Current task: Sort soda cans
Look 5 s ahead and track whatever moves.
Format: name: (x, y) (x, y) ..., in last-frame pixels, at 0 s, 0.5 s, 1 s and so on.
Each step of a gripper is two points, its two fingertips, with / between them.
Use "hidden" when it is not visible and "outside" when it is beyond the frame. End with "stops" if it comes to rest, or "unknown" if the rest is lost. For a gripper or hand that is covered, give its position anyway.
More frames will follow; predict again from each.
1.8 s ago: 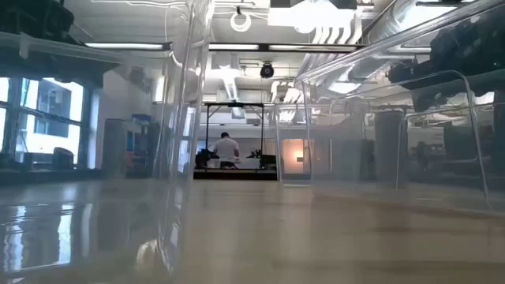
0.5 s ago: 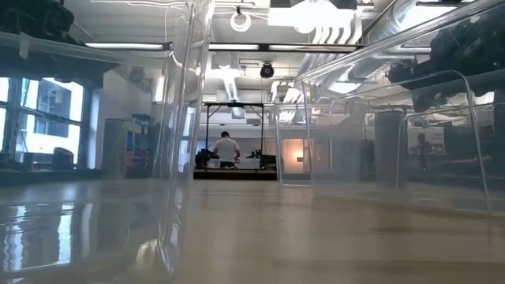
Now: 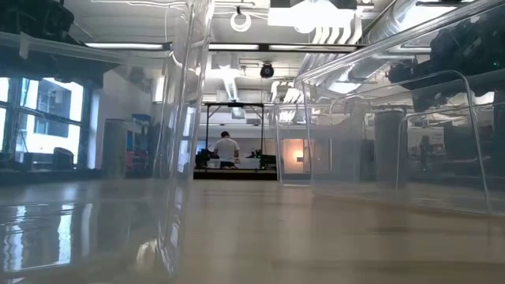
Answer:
clear plastic bin: (88, 146) (88, 146) (88, 146) (88, 146) (88, 146) (88, 146) (87, 141) (89, 129) (100, 123) (112, 123) (117, 123)
robot's left gripper: (122, 60)/(122, 60) (122, 22)/(122, 22) outside outside outside outside (74, 26)/(74, 26) (124, 85)/(124, 85) (156, 115)/(156, 115) (133, 121)/(133, 121) (211, 63)/(211, 63)
robot's right gripper: (389, 79)/(389, 79) (389, 79)/(389, 79) (389, 79)/(389, 79) (390, 35)/(390, 35) outside outside outside outside outside outside outside

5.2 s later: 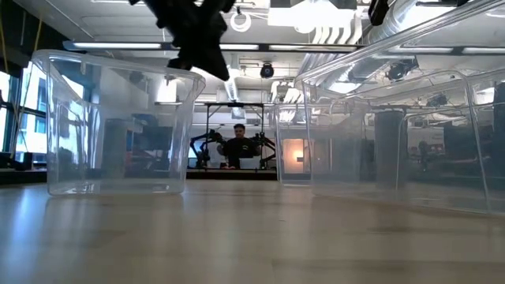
clear plastic bin: (117, 123) (93, 122) (75, 122) (67, 122) stops
clear plastic bin: (410, 120) (410, 120) (410, 120) (410, 120) (410, 120) (406, 118) (391, 113) (371, 108) (312, 106) (226, 106) (159, 107)
robot's left gripper: (229, 79)/(229, 79) (201, 106)/(201, 106) (137, 94)/(137, 94) (216, 25)/(216, 25) (316, 35)/(316, 35) (332, 76)/(332, 76) (270, 93)/(270, 93) (256, 88)/(256, 88) (222, 30)/(222, 30) (157, 30)/(157, 30) (146, 41)/(146, 41)
robot's right gripper: outside outside outside outside outside outside outside (449, 65)/(449, 65) (407, 112)/(407, 112) (292, 130)/(292, 130) (251, 105)/(251, 105)

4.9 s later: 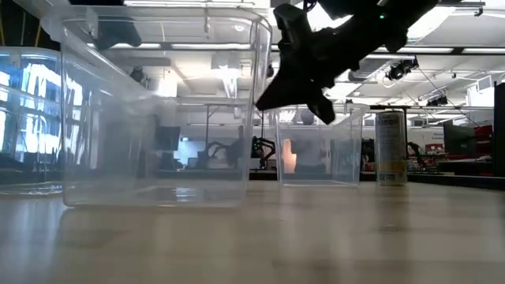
clear plastic bin: (158, 106) (163, 112) (169, 119) (172, 125) stops
clear plastic bin: (319, 144) (317, 144) (316, 144) (315, 144) (315, 145) (319, 143) (328, 134) (332, 130) stops
robot's left gripper: (139, 44)/(139, 44) (165, 43)/(165, 43) (186, 104)/(186, 104) (197, 107)/(197, 107) (229, 36)/(229, 36) (230, 40)/(230, 40) (228, 26)/(228, 26) (178, 27)/(181, 25) (126, 77)/(150, 76) (123, 104)/(151, 106) (120, 111)/(147, 111)
robot's right gripper: (255, 110)/(255, 110) (263, 63)/(263, 63) (276, 29)/(276, 29) (286, 33)/(286, 33) (302, 103)/(302, 103) (312, 122)/(312, 122) (332, 88)/(332, 88) (301, 42)/(301, 42) (302, 55)/(302, 55) (301, 59)/(301, 59) (302, 61)/(302, 61)

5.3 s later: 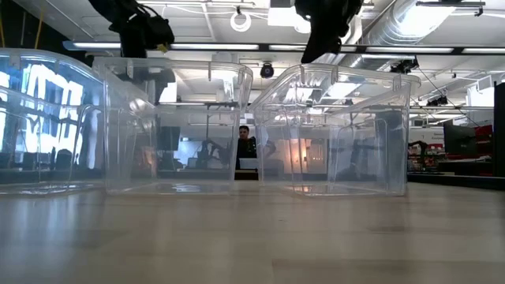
slim silver soda can: (123, 149) (123, 149) (123, 149) (123, 149) (123, 149) (125, 148) (133, 123) (181, 60) (149, 43) (102, 55) (80, 131)
robot's left gripper: (131, 109)/(156, 106) (117, 108)/(143, 109) (110, 115)/(137, 117) (106, 117)/(132, 119) (105, 125)/(132, 127) (106, 129)/(128, 132) (112, 110)/(130, 112) (172, 45)/(185, 36) (156, 8)/outside (103, 29)/(108, 17) (89, 100)/(97, 94)
robot's right gripper: (302, 65)/(302, 65) (305, 75)/(305, 75) (307, 72)/(307, 72) (307, 72)/(307, 72) (306, 71)/(306, 71) (306, 71)/(306, 71) (306, 71)/(306, 71) (304, 69)/(304, 69) (287, 47)/(287, 47) (267, 32)/(267, 32) (269, 32)/(269, 32)

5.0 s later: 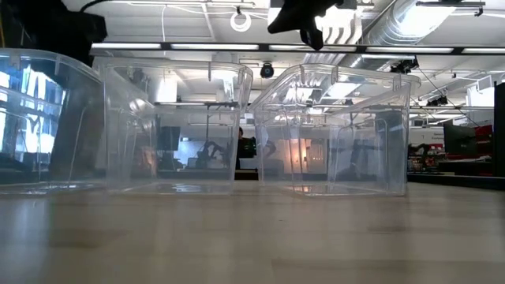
slim silver and yellow soda can: (391, 148) (391, 148) (391, 148) (391, 148) (391, 148) (391, 148) (388, 146) (367, 119) (295, 44) (227, 12) (218, 14)
robot's left gripper: (89, 100)/(97, 94) (90, 109)/(101, 106) (97, 86)/(107, 75) (116, 39)/(131, 24) (126, 42)/(140, 27) (126, 43)/(139, 25) (132, 38)/(145, 18) (135, 36)/(148, 15) outside (167, 1)/outside (215, 22)/outside
robot's right gripper: (269, 32)/(269, 32) (269, 32)/(269, 32) (269, 28)/(269, 28) (302, 44)/(303, 44) (363, 89)/(376, 90) (382, 110)/(401, 111) (380, 138)/(398, 138) (370, 108)/(381, 108) (293, 7)/(303, 23) (232, 1)/(240, 24) (239, 2)/(246, 25)

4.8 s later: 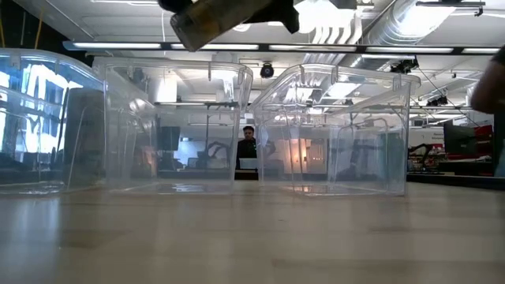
slim silver and yellow soda can: (219, 14) (217, 14) (215, 13) (204, 10) (185, 6) (188, 3) (196, 1) (211, 1) (245, 4) (261, 12) (265, 11)
robot's left gripper: (204, 23)/(208, 4) (217, 16)/outside (220, 30)/outside (219, 25)/(218, 8) (197, 12)/outside outside outside outside outside outside (237, 8)/outside
robot's right gripper: outside/(239, 18) outside/(245, 23) outside/(238, 11) outside/(239, 14) outside outside outside/(203, 10) outside/(202, 6) outside/(235, 17) (277, 31)/(277, 47) (281, 29)/(279, 45)

